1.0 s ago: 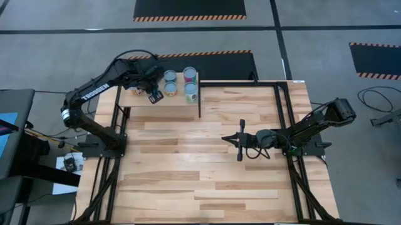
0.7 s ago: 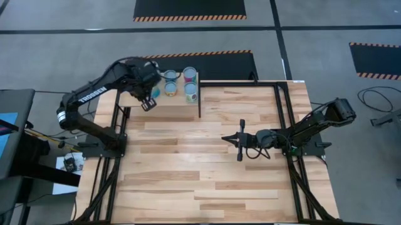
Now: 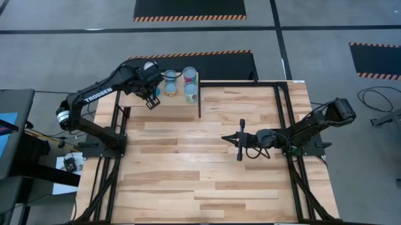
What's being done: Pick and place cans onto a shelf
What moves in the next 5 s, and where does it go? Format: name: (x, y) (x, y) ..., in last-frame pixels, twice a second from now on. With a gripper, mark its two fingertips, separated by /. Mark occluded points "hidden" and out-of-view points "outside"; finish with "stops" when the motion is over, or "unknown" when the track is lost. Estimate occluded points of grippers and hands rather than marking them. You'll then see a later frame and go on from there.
robot's left gripper: (148, 92)/(148, 92) (149, 91)/(149, 91) (153, 106)/(153, 106) (161, 121)/(161, 121) (157, 124)/(157, 124) stops
robot's right gripper: (222, 138)/(222, 138) (222, 138)/(222, 138) (222, 140)/(222, 139) (234, 127)/(234, 127) (246, 123)/(246, 122) (251, 120)/(251, 119) stops

